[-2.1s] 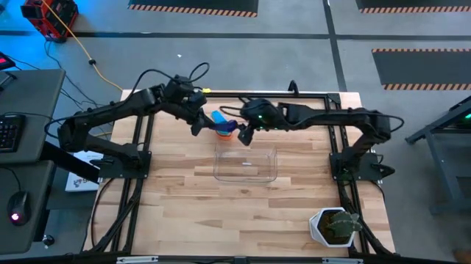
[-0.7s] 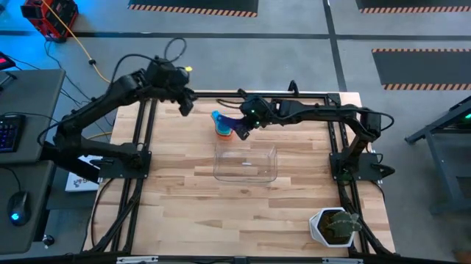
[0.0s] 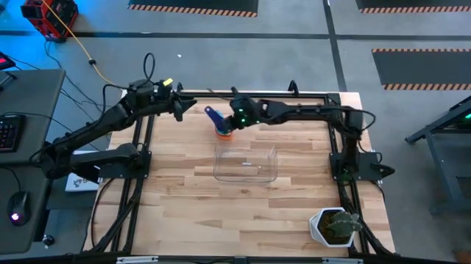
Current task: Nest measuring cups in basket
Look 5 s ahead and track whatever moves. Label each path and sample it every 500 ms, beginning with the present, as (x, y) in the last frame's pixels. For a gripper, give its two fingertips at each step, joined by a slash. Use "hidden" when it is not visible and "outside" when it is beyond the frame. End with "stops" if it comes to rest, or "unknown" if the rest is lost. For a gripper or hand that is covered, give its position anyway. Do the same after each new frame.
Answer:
robot's left gripper: (194, 98)/(196, 101) (194, 94)/(196, 97) (194, 93)/(196, 96) (193, 98)/(196, 103) (199, 135)/(199, 135) (211, 138)/(211, 138) (215, 125)/(215, 125) (214, 123)/(214, 123) (214, 117)/(214, 117) (211, 120)/(211, 120) (205, 124)/(205, 124)
robot's right gripper: (224, 124)/(224, 124) (227, 125)/(227, 125) (225, 125)/(229, 125) (230, 118)/(236, 117) (265, 122)/(265, 122) (266, 124)/(266, 124) (251, 130)/(251, 130) (240, 125)/(240, 125) (229, 116)/(229, 116) (225, 116)/(225, 116) (228, 112)/(228, 112)

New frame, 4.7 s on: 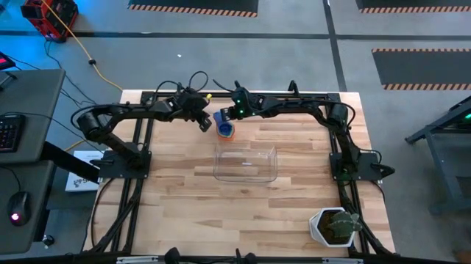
purple measuring cup: (223, 125) (223, 125) (223, 125) (223, 125) (223, 125) (224, 124) (225, 123) (226, 124) (225, 123) (226, 118) (241, 137)
light blue measuring cup: (224, 125) (224, 125) (224, 125) (224, 125) (224, 125) (224, 125) (225, 124) (226, 125) (225, 124) (226, 117) (240, 136)
orange measuring cup: (225, 130) (225, 130) (225, 130) (225, 130) (225, 130) (225, 129) (226, 129) (227, 130) (225, 129) (227, 123) (241, 141)
robot's left gripper: (210, 116)/(210, 116) (208, 121)/(208, 121) (209, 117)/(211, 117) (206, 125)/(211, 124) (215, 123)/(222, 120) (221, 122)/(226, 117) (226, 120)/(231, 115) (228, 122)/(231, 119) (228, 120)/(230, 119) (225, 107)/(225, 106) (244, 128)/(245, 128)
robot's right gripper: (225, 115)/(225, 115) (236, 103)/(236, 103) (262, 116)/(262, 116) (259, 123)/(259, 123) (258, 124)/(258, 124) (258, 124)/(258, 124) (258, 125)/(258, 125) (258, 125)/(258, 125) (257, 128)/(257, 128) (261, 120)/(261, 120) (268, 115)/(268, 115)

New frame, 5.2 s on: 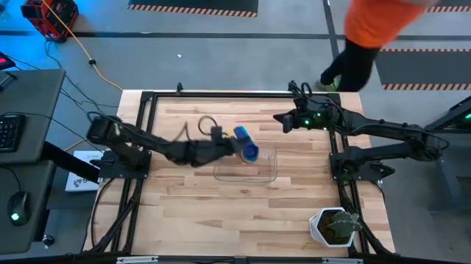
purple measuring cup: (248, 147) (255, 154) (258, 157) (263, 161) (266, 166) (268, 170) stops
light blue measuring cup: (247, 146) (253, 153) (256, 156) (260, 160) (263, 166) (266, 170) stops
orange measuring cup: (247, 150) (251, 157) (253, 161) (257, 165) (259, 170) (261, 174) stops
robot's left gripper: (248, 137)/(249, 137) (256, 145)/(258, 144) (254, 147)/(256, 147) (263, 154)/(265, 154) (264, 159)/(266, 158) (263, 164)/(268, 164) (263, 164)/(270, 164) (264, 164)/(271, 166) stops

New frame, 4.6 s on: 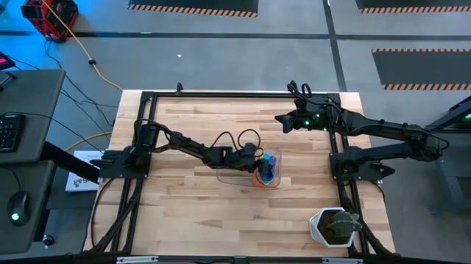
robot's left gripper: (265, 166)/(272, 168) (265, 166)/(272, 167) (264, 166)/(274, 168) (264, 166)/(274, 168) (264, 166)/(274, 168) (264, 167)/(274, 169) (263, 168)/(273, 170) (264, 165)/(273, 166) (263, 167)/(273, 168) (257, 164)/(268, 166) (255, 164)/(266, 166)

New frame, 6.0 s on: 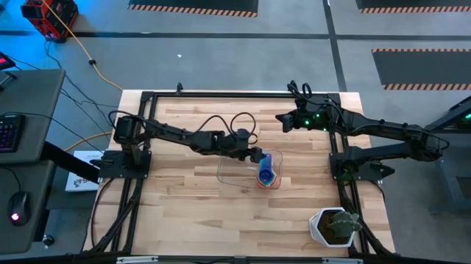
robot's left gripper: (255, 154)/(265, 156) (250, 134)/(257, 145) (238, 119)/(242, 130) (237, 118)/(240, 131) (238, 122)/(240, 134) (211, 130)/(211, 130) (185, 138)/(185, 138) stops
robot's right gripper: (275, 116)/(275, 116) (275, 116)/(275, 116) (273, 123)/(273, 123) (279, 126)/(279, 126) (280, 126)/(280, 126) (280, 126)/(280, 126) (280, 130)/(280, 130) (282, 134)/(282, 134) (297, 132)/(297, 132) (300, 134)/(300, 134) (309, 133)/(309, 133)

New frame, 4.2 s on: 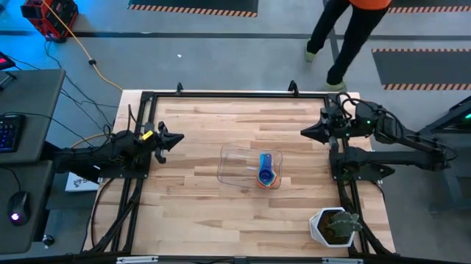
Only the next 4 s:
robot's left gripper: (184, 136)/(184, 136) (184, 137)/(184, 137) (184, 138)/(184, 138) (186, 140)/(186, 140) (186, 142)/(186, 142) (186, 143)/(186, 143) (186, 148)/(186, 148) stops
robot's right gripper: (300, 133)/(300, 133) (301, 133)/(301, 133) (304, 140)/(304, 140) (309, 148)/(309, 148) (298, 154)/(298, 154) (296, 160)/(296, 160) stops

